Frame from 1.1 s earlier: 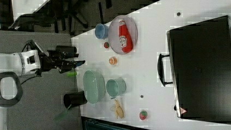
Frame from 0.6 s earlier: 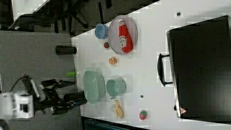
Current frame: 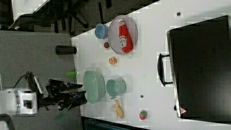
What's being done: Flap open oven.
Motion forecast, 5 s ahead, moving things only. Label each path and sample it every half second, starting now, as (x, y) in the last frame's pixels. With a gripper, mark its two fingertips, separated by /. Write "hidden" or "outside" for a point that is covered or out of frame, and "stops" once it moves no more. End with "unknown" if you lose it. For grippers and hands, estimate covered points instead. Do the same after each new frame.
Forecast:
oven door with black handle: (169, 69) (169, 69) (169, 69) (169, 69) (169, 69) (169, 69) (169, 69) (167, 69) (164, 69) stops
black robot gripper: (83, 85)/(86, 92) (98, 81)/(101, 86) (113, 77)/(116, 80) (135, 74)/(138, 75) (159, 70)/(161, 72) (163, 71)/(165, 72) (168, 71)/(170, 72) (165, 70)/(167, 71) (157, 69)/(159, 70) (153, 70)/(155, 71) (155, 72)/(157, 73)

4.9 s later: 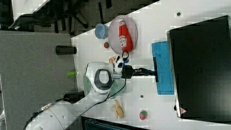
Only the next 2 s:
black robot gripper: (155, 73)/(157, 74) (155, 71)/(157, 72) (134, 67)/(136, 69) (104, 63)/(106, 65) (89, 60)/(91, 63)

